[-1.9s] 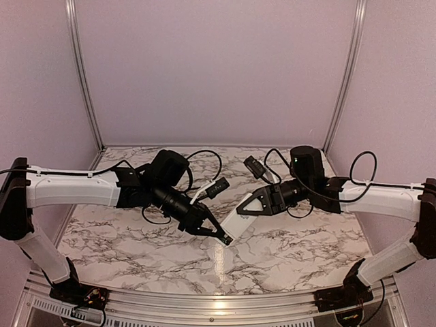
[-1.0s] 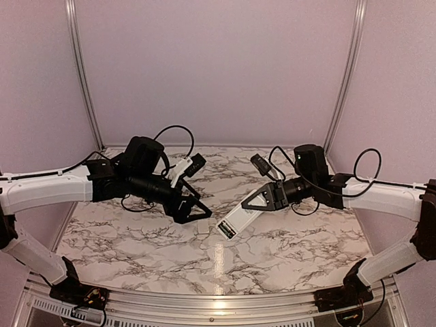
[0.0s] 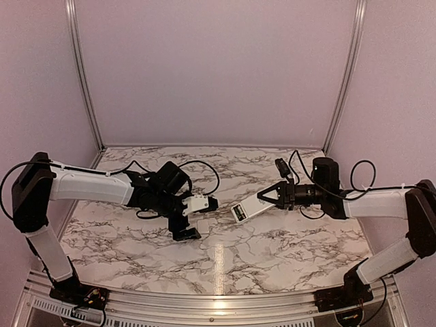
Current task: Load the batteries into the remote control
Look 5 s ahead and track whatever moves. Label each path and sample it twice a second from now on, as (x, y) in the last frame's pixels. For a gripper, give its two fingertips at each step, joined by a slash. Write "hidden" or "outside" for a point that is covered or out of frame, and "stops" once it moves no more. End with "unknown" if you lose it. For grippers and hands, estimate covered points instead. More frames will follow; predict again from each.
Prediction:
white remote control: (254, 206) (256, 207) (259, 208) (261, 208) (254, 209) (251, 210) (250, 210) (250, 210) (251, 214) (254, 220) (245, 229)
white battery cover: (203, 227) (203, 227) (202, 228) (202, 227) (220, 214) (229, 213) (232, 214) (227, 218) (210, 226) (202, 237) (201, 240)
robot's left gripper: (196, 211)/(199, 237) (201, 212)/(202, 236) (203, 219)/(203, 237) (197, 223)/(199, 236) (216, 206)/(221, 223) (226, 202)/(232, 220) (228, 205)/(233, 222) (226, 207)/(232, 227) (209, 212)/(217, 237) (194, 225)/(203, 245) (220, 214)/(233, 239)
robot's right gripper: (259, 195)/(259, 197) (263, 195)/(263, 197) (264, 195)/(264, 196) (265, 199)/(265, 200) (256, 201)/(257, 203) (254, 200)/(254, 202) (253, 201)/(254, 203) (254, 201)/(254, 203) (256, 205)/(256, 207) (258, 212)/(259, 214) (249, 221)/(249, 223)

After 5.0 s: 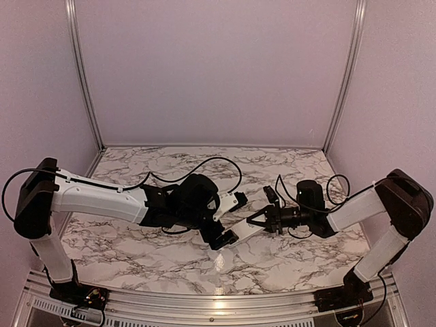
white remote control: (245, 230) (244, 229) (239, 234) (235, 240) (232, 244) stops
white battery cover: (201, 240) (201, 240) (201, 240) (201, 240) (201, 240) (201, 240) (204, 236) (213, 224) (222, 212) (221, 192) (218, 188)
robot's left gripper: (224, 214)/(237, 239) (239, 220)/(247, 237) (235, 226)/(243, 241) (229, 239)/(236, 252) (226, 234)/(237, 254) (204, 218)/(212, 238) (195, 236)/(197, 249) (201, 241)/(201, 246) (208, 234)/(208, 234) (218, 193)/(218, 193) (211, 196)/(211, 197)
robot's right gripper: (247, 220)/(248, 222) (244, 217)/(245, 219) (249, 210)/(252, 217) (271, 195)/(276, 201) (276, 185)/(282, 192) (283, 164)/(291, 169) (286, 165)/(293, 167) (286, 170)/(289, 170) (277, 179)/(278, 178) (262, 187)/(257, 178) (246, 187)/(237, 175)

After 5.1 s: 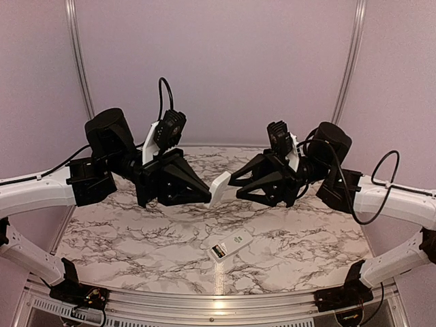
white battery cover: (217, 189) (216, 190) (216, 191) (214, 192) (215, 214) (221, 253) (219, 257) (215, 251) (212, 251) stops
robot's left gripper: (211, 196)/(211, 197) (208, 197)/(208, 198) (212, 199)/(212, 200) (222, 179)/(205, 200) (173, 160)/(186, 183) (165, 202)/(183, 226) (159, 195)/(180, 216) (160, 198)/(182, 219) (168, 211)/(189, 233) (185, 233)/(201, 256) (200, 242)/(215, 262)
robot's right gripper: (237, 194)/(229, 183) (230, 202)/(221, 192) (227, 202)/(221, 195) (221, 199)/(221, 198) (212, 225)/(212, 225) (220, 260)/(220, 260) (220, 260)/(220, 260) (216, 248)/(217, 248) (215, 247)/(218, 245) (215, 238)/(220, 236) (225, 223)/(229, 222)

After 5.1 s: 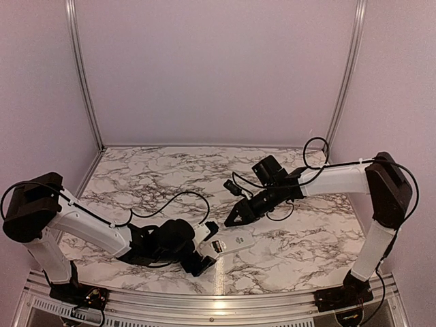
white battery cover: (210, 252) (210, 252) (209, 250) (209, 249) (210, 251) (213, 249) (216, 247) (217, 246) (216, 245) (213, 247) (210, 249)
robot's left gripper: (200, 243)/(215, 262) (203, 247)/(215, 263) (206, 248)/(215, 262) (205, 239)/(208, 256) (211, 242)/(211, 259) (211, 239)/(212, 255) (214, 239)/(215, 254) (216, 239)/(218, 254) (213, 239)/(217, 253) (211, 240)/(216, 255) (207, 240)/(213, 261)
robot's right gripper: (226, 225)/(230, 224) (226, 226)/(231, 225) (228, 226)/(232, 225) (236, 229)/(239, 229) (237, 226)/(237, 227) (234, 228)/(235, 228) (232, 232)/(232, 232) (230, 233)/(230, 233) (230, 233)/(230, 233) stops

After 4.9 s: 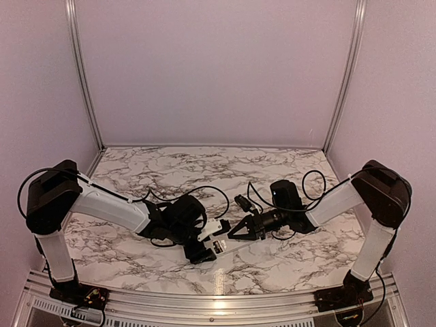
robot's left gripper: (209, 240)/(215, 259) (205, 237)/(210, 260) (205, 234)/(208, 257) (206, 238)/(208, 260) (206, 243)/(208, 257) (210, 242)/(213, 256) (211, 242)/(214, 256) (211, 242)/(214, 256) (210, 242)/(214, 257) (208, 240)/(213, 258) (202, 230)/(210, 246)
robot's right gripper: (229, 236)/(229, 236) (229, 236)/(229, 236) (230, 236)/(230, 236) (230, 236)/(230, 236) (229, 236)/(229, 236) (230, 236)/(230, 236) (224, 238)/(224, 238) (219, 244)/(219, 244) stops

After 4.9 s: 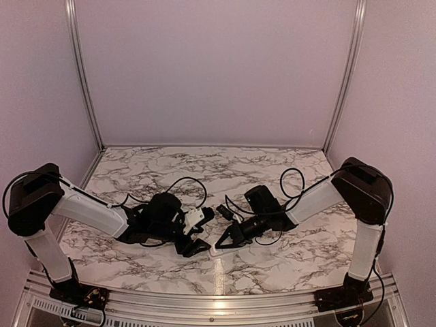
white battery cover: (217, 249) (216, 249) (216, 249) (217, 248) (217, 248) (217, 247) (216, 245) (215, 244) (214, 242) stops
robot's left gripper: (202, 231)/(210, 247) (206, 229)/(214, 239) (205, 228)/(213, 238) (194, 215)/(210, 233) (169, 186)/(193, 197) (188, 227)/(206, 231) (192, 242)/(206, 242) (199, 242)/(211, 242) (203, 240)/(213, 241) stops
robot's right gripper: (217, 247)/(217, 247) (216, 245)/(216, 245) (216, 244)/(216, 244) (218, 245)/(219, 245) (217, 229)/(220, 228) (246, 228)/(251, 228) (249, 237)/(253, 236) (249, 241)/(252, 241) (248, 243)/(251, 243) stops

